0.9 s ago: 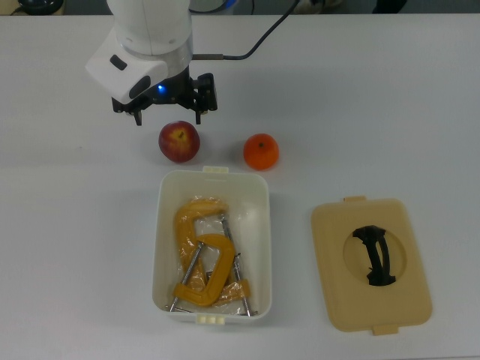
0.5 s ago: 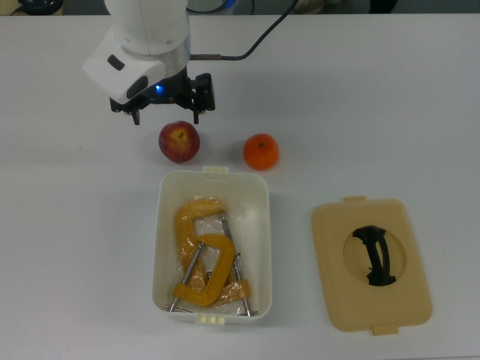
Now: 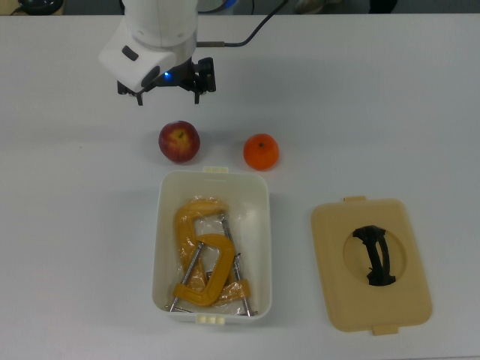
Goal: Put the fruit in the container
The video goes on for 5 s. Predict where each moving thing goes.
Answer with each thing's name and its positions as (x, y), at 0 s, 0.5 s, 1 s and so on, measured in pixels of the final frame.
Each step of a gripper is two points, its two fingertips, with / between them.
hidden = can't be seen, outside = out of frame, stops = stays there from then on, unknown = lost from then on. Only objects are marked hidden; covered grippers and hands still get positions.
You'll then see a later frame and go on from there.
red apple: (179, 142) (179, 142) (179, 142) (179, 143) (180, 141) (180, 156) (193, 194) (205, 216) (190, 217) (193, 215) (193, 215)
gripper: (142, 101)/(193, 100) (148, 120)/(194, 117) (160, 133)/(202, 127) (159, 141)/(197, 135) (162, 139)/(204, 135) (155, 148)/(205, 152) (166, 179)/(217, 184) (174, 120)/(224, 119) (224, 109)/(266, 100) (228, 144)/(266, 134) (239, 164)/(276, 154)

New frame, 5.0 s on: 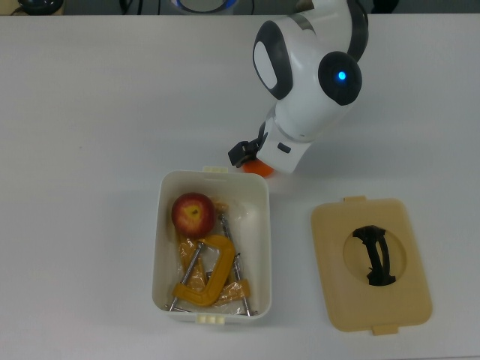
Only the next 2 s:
orange fruit: (259, 160) (257, 157) (243, 142) (227, 187) (241, 210)
gripper: (239, 164)/(276, 154) (241, 162)/(272, 154) (221, 142)/(261, 141) (206, 184)/(249, 190) (196, 168)/(246, 175)

